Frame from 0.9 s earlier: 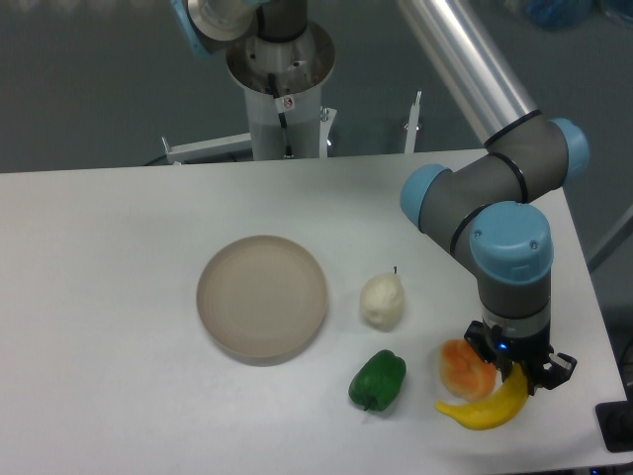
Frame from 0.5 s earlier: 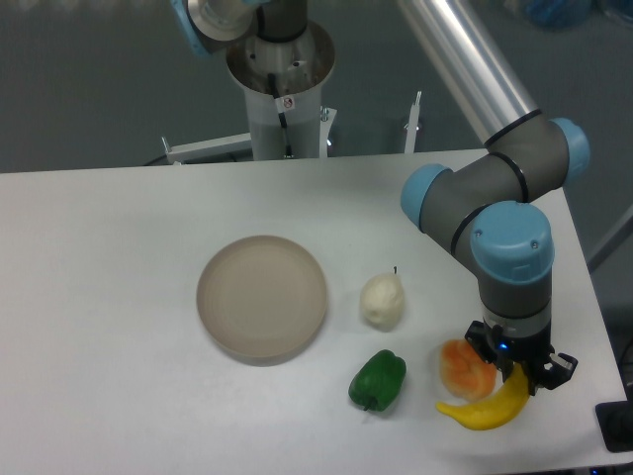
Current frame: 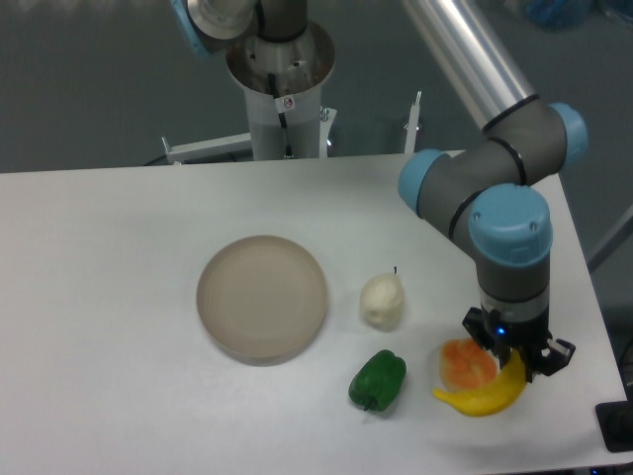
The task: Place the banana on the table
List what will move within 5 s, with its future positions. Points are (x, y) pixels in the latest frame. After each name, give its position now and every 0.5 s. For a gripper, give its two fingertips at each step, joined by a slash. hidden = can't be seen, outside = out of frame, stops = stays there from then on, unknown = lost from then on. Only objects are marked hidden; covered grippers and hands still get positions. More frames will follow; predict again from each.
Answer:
yellow banana: (487, 393) (489, 321) (490, 258) (476, 241) (470, 251) (472, 265) (476, 276) (476, 279) stops
gripper: (530, 376)/(508, 367) (529, 311)/(508, 301) (531, 246)/(515, 234) (510, 236)/(495, 225) (490, 240)/(475, 230) (506, 260)/(490, 250) (507, 270)/(491, 261) (507, 272)/(491, 263) stops

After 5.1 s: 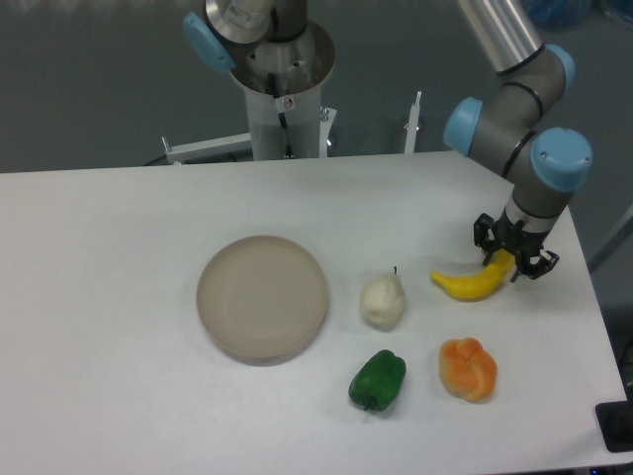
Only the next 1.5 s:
gripper: (512, 277)/(488, 262) (543, 290)/(495, 263) (556, 320)/(503, 291) (569, 326)/(514, 297)

